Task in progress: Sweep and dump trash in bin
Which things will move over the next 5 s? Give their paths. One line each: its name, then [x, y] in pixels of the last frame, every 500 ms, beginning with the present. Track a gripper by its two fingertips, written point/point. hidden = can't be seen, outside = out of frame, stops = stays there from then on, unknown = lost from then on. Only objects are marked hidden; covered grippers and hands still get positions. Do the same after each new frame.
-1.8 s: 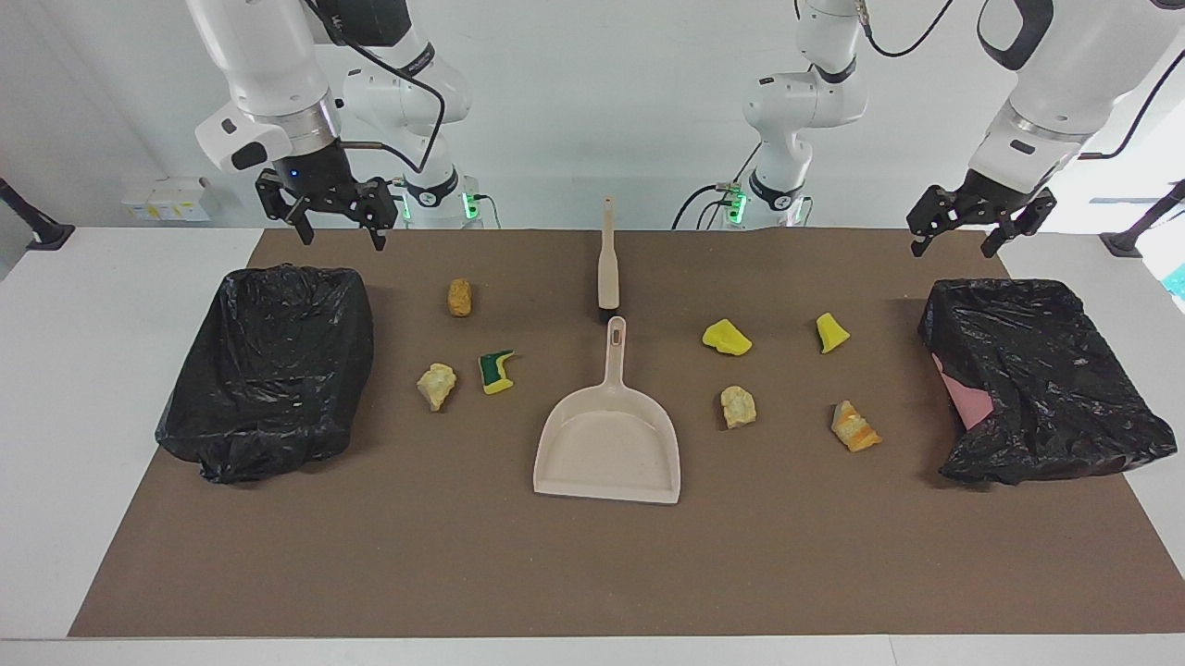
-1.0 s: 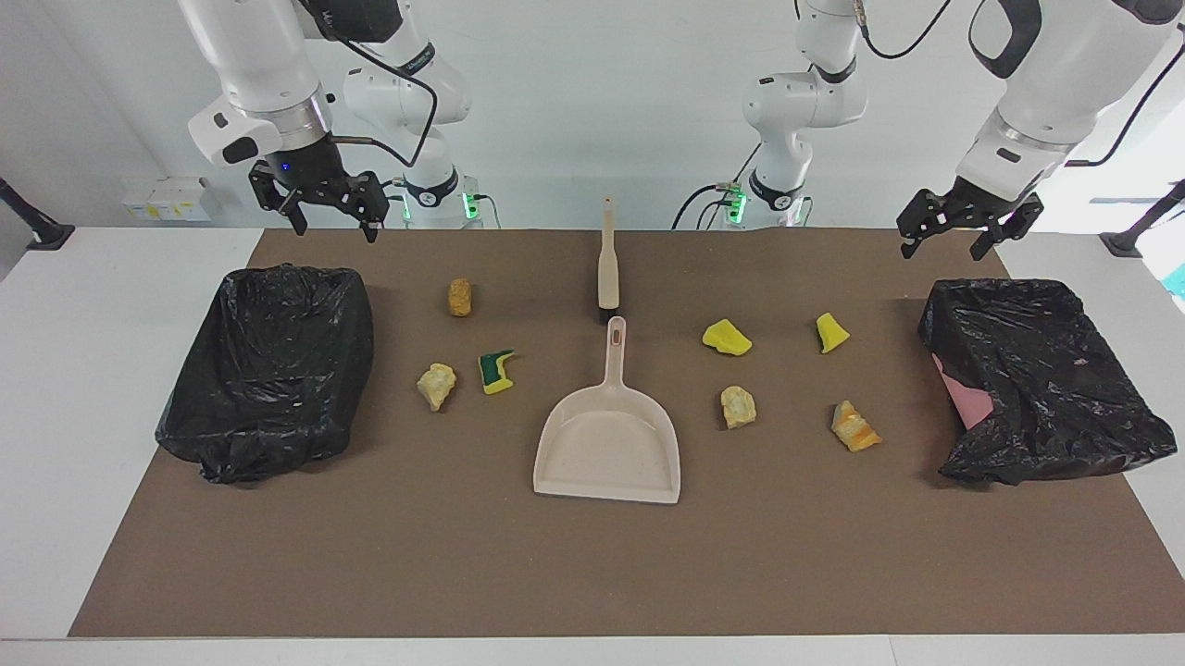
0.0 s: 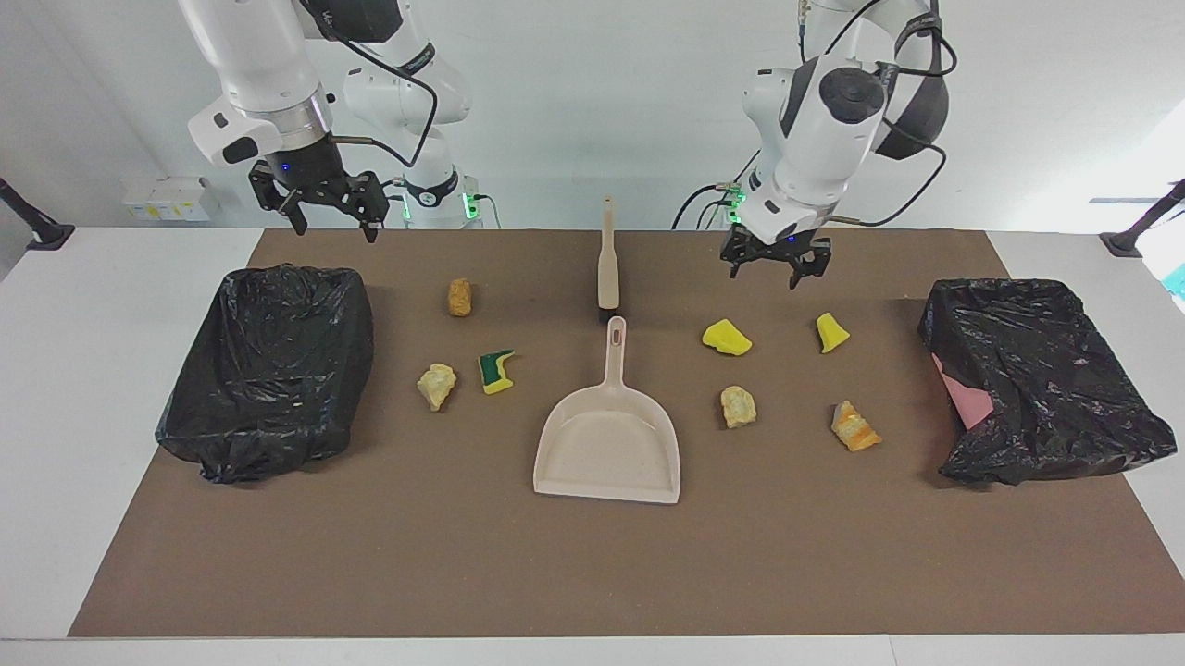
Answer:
beige hand brush with black bristles: [607, 270] [607, 270] [607, 270] [607, 270] [607, 270] [640, 278] [722, 285] [800, 288] [837, 295] [798, 315] [777, 328]
yellow-green sponge piece: [831, 333] [831, 333] [831, 333] [831, 333] [831, 333] [831, 333] [831, 333] [831, 333] [825, 336] [791, 351] [758, 364]
robot's left gripper: [735, 276]/[790, 285] [646, 270]/[694, 277] [594, 248]/[637, 255] [580, 237]/[621, 243] [595, 239]/[619, 241] [630, 245]/[641, 245] [696, 244]/[708, 240] [773, 261]/[782, 253] [807, 265]/[816, 257] [768, 287]/[777, 282] [724, 294]/[735, 292]
robot's right gripper: [305, 231]/[370, 238] [305, 231]/[370, 238] [305, 232]/[370, 240] [302, 238]/[368, 245] [310, 253]/[375, 259] [361, 275]/[423, 282] [460, 308]/[517, 314] [527, 350]/[581, 354] [595, 352]/[646, 354] [596, 366]/[635, 368] [602, 375]/[619, 375]

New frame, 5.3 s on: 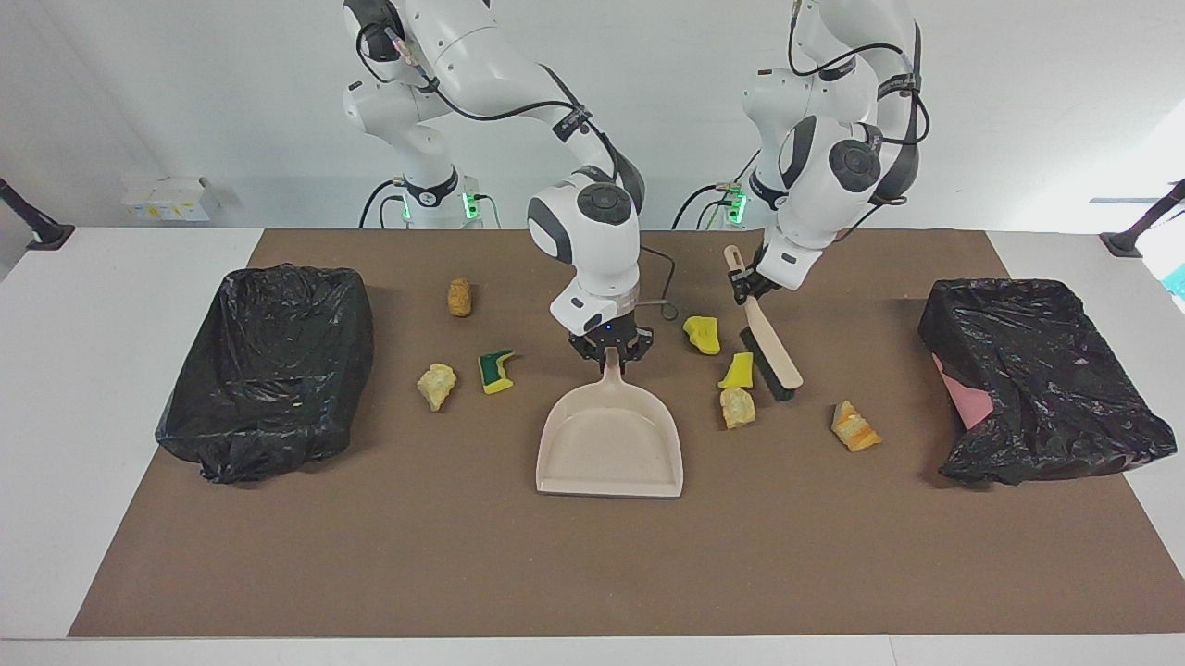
beige dustpan: [609, 431] [604, 424] [587, 404] [576, 372] [567, 351] [561, 340] stops
beige hand brush with black bristles: [767, 337] [836, 364] [897, 388] [847, 395] [799, 389] [758, 374] [689, 357] [627, 332] [676, 316] [708, 302] [690, 301]
yellow-green sponge piece: [702, 333] [702, 333] [702, 333] [702, 333] [702, 333] [700, 332] [686, 323] [676, 322] [676, 322] [673, 323] [663, 323]
yellow-green sponge piece: [739, 372] [742, 370] [743, 370] [743, 370] [740, 368] [723, 361] [664, 342] [617, 322] [622, 322] stops
pale bread chunk: [737, 405] [737, 405] [737, 405] [737, 405] [732, 404] [705, 397] [632, 371] [569, 346] stops
orange striped croissant piece: [854, 427] [854, 427] [854, 427] [817, 423] [772, 410] [733, 392] [660, 373] [596, 348] stops
robot's left gripper: [739, 302]/[750, 300] [803, 324]/[814, 322] [867, 348]/[880, 346] [834, 356]/[847, 356] [790, 345]/[803, 346] [752, 332]/[765, 333] [683, 316]/[695, 320] [628, 292]/[639, 296] [655, 273]/[668, 274] [692, 256]/[703, 251] [665, 270]/[675, 267]
robot's right gripper: [604, 371]/[621, 372] [581, 360]/[599, 358] [534, 351]/[548, 342] [512, 346]/[519, 332] [506, 340]/[509, 325] [503, 337]/[505, 323] stops

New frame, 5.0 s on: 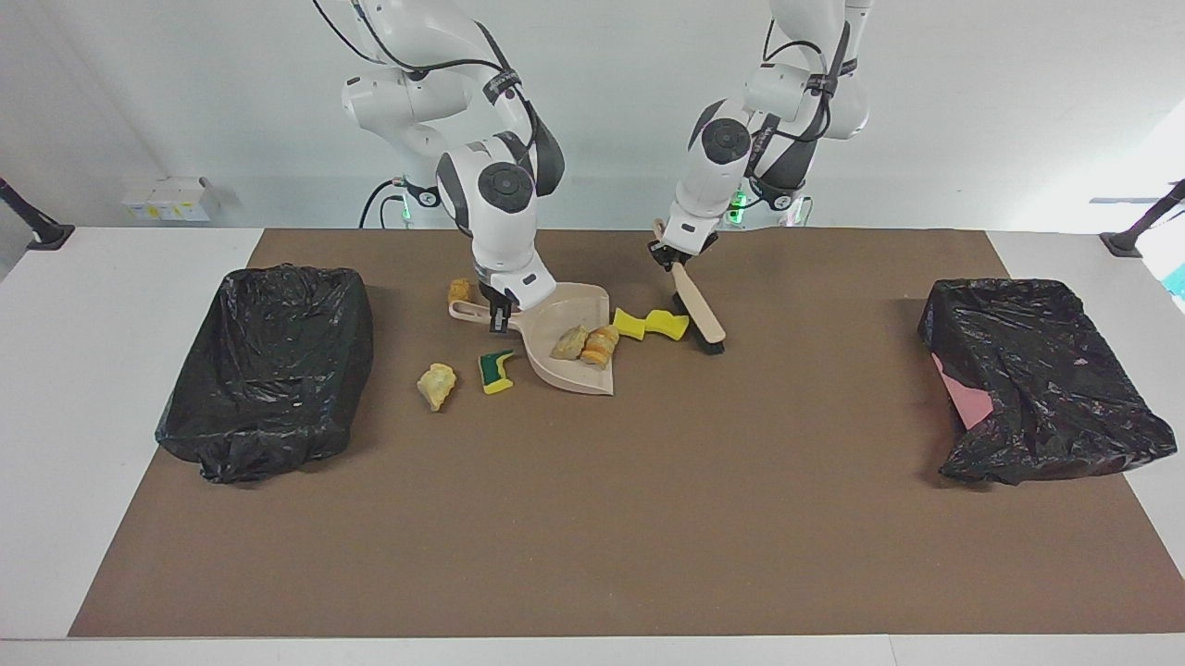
beige dustpan: [559, 333] [557, 331] [555, 331] [541, 337] [523, 346] [444, 332] [332, 314] [250, 302] [229, 301] [210, 313] [197, 313]
beige hand brush with black bristles: [694, 300] [628, 308] [619, 317] [648, 328] [668, 335] [656, 296] [663, 287] stops
yellow-green sponge piece: [667, 324] [609, 311] [584, 304] [580, 310] [567, 318] [492, 302] [378, 280] [302, 272] [283, 272] [296, 291] [296, 296]
yellow-green sponge piece: [628, 324] [590, 315] [565, 308] [557, 312] [541, 318] [468, 304] [356, 286] [278, 277] [259, 277] [262, 296] [263, 304]
pale bread chunk: [570, 342] [559, 341] [544, 342] [530, 347] [512, 353] [428, 343] [312, 323] [232, 308] [212, 308] [296, 332] [320, 339]
orange striped croissant piece: [600, 344] [587, 341] [571, 340] [558, 346] [541, 353] [463, 339] [349, 319] [271, 308] [251, 307] [282, 333] [289, 340]
robot's left gripper: [668, 268]/[679, 265] [595, 270]/[607, 270] [595, 279]/[607, 279] [626, 291]/[638, 290] [647, 300]/[660, 299] [635, 267]/[647, 265] [643, 258]/[656, 256] [641, 279]/[682, 271] [684, 331]/[729, 321] [784, 327]/[836, 321] [862, 288]/[923, 289]
robot's right gripper: [500, 332]/[502, 318] [499, 331]/[500, 317] [497, 331]/[499, 317] [491, 333]/[493, 319] [460, 336]/[465, 322] [379, 322]/[385, 308] [256, 303]/[265, 289] [159, 283]/[169, 269] [126, 286]/[134, 272] [119, 298]/[124, 282] [107, 291]/[111, 275]

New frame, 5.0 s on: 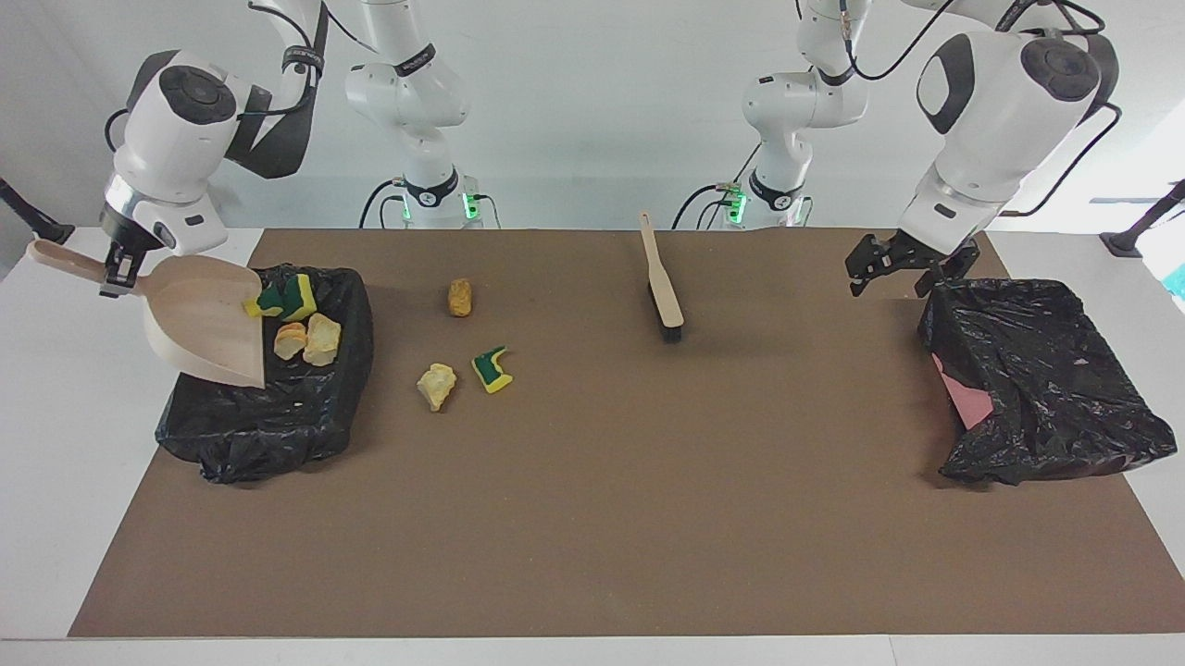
beige dustpan: [198, 314] [174, 294] [154, 289] [179, 296] [234, 316] [303, 337] [377, 361] [466, 398] [549, 417] [654, 426] [663, 437]
robot's left gripper: [859, 291]/[919, 291] [896, 260]/[960, 262] [893, 259]/[958, 261] [887, 263]/[951, 266] stops
robot's right gripper: [108, 292]/[112, 276] [83, 265]/[87, 247] [60, 255]/[65, 236] [76, 245]/[84, 228] [147, 260]/[160, 246] [253, 277]/[271, 268] [373, 309]/[393, 304] [489, 329]/[509, 329] [576, 344]/[594, 343] [633, 360]/[650, 358] [645, 373]/[662, 372]

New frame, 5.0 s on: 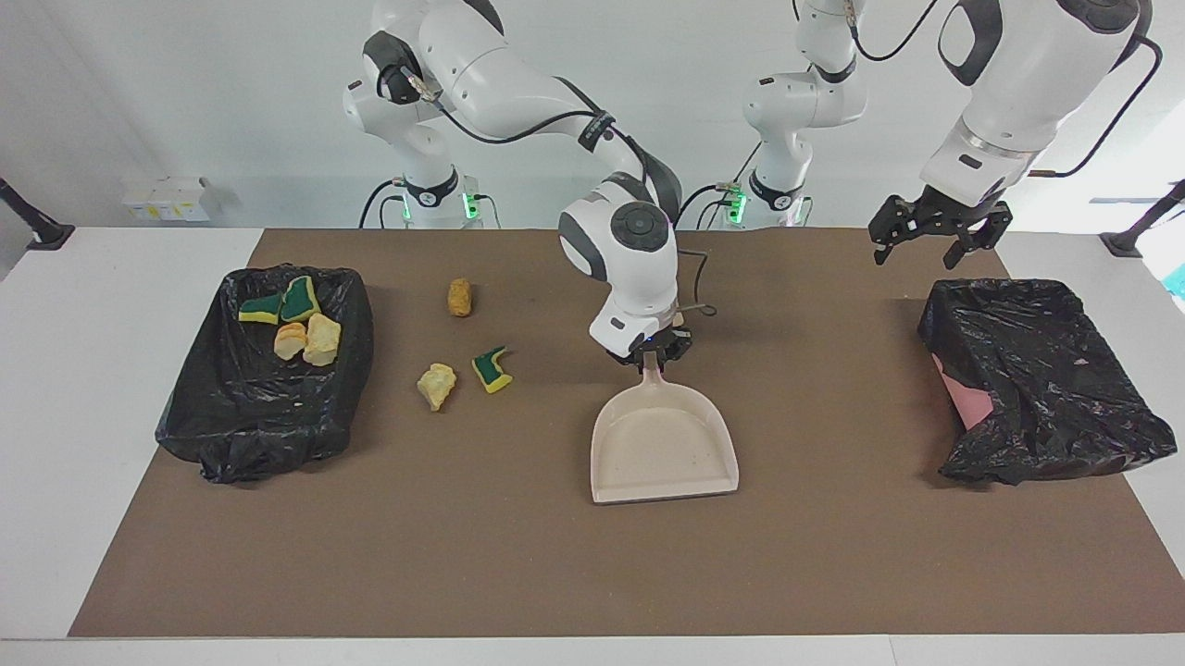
beige hand brush with black bristles: hidden hidden hidden [663, 287] [663, 287] [663, 287] [663, 287] [663, 287] [652, 270] [576, 251] [481, 256]
robot's left gripper: [882, 260]/[947, 263] [881, 261]/[945, 265] [867, 280]/[930, 285] [833, 309]/[895, 315] [745, 350]/[803, 355] [676, 360]/[730, 366] [640, 356]/[691, 360] [637, 358]/[671, 359] [651, 361]/[667, 362] [648, 361]/[674, 362] [660, 365]/[677, 366]
robot's right gripper: [645, 373]/[662, 372] [648, 372]/[665, 371] [649, 362]/[676, 361] [649, 307]/[681, 304] [638, 250]/[670, 247] [632, 239]/[661, 235] [641, 238]/[653, 236] [643, 236]/[654, 234] [622, 208]/[634, 208] [551, 187]/[563, 190] [483, 198]/[494, 205]

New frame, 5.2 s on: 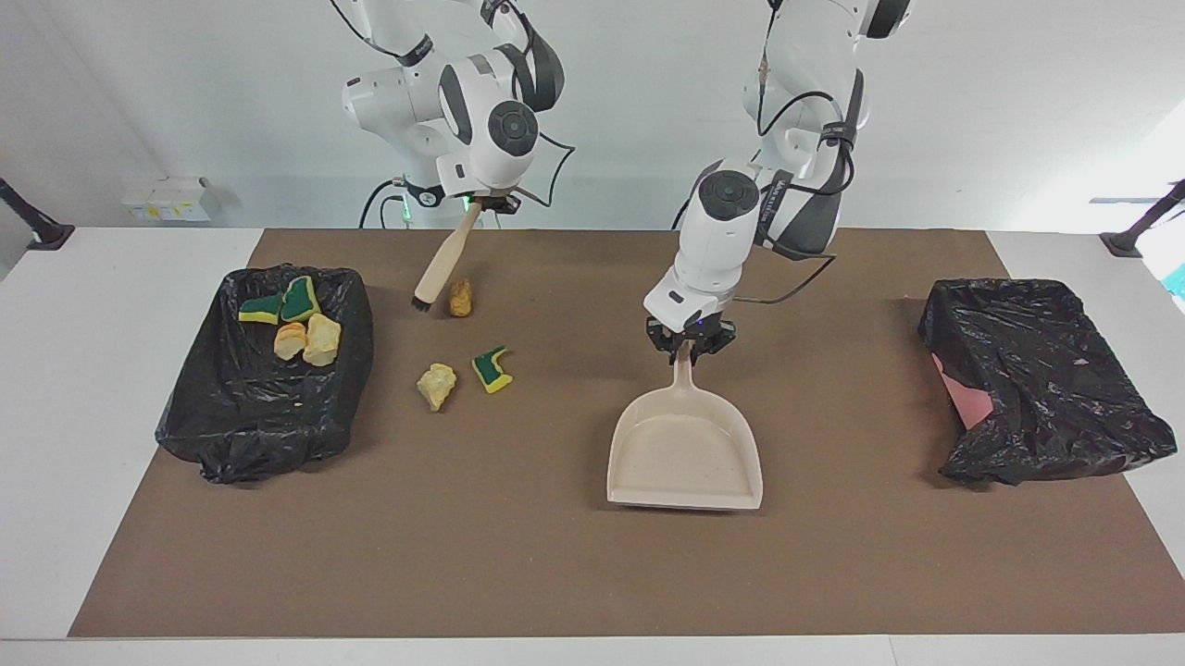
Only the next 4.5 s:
beige dustpan: [683, 442] [717, 415] [729, 389] [728, 369] [713, 366] [677, 362] [649, 361] [642, 361] stops
beige hand brush with black bristles: [444, 261] [449, 264] [461, 281] [476, 315] [492, 336] [512, 335] [548, 344] [595, 324] [606, 312] [606, 306]
small brown bread roll: [459, 296] [460, 297] [473, 306] [495, 320] stops
yellow-green sponge piece: [491, 370] [491, 370] [491, 370] [497, 373] [519, 381] [538, 383] [567, 389] [615, 370] [629, 362] [632, 360]
robot's left gripper: [673, 362]/[690, 363] [728, 330]/[746, 334] [763, 312]/[779, 321] [800, 313]/[811, 326] [775, 322]/[783, 336] [733, 326]/[740, 339] [714, 326]/[720, 339] stops
robot's right gripper: [474, 200]/[485, 207] [473, 203]/[484, 209] [483, 224]/[495, 228] [485, 260]/[498, 262] [493, 273]/[506, 273] [505, 273]/[518, 271] [520, 297]/[533, 294] [570, 271]/[582, 267] [583, 248]/[595, 244] [580, 262]/[593, 259]

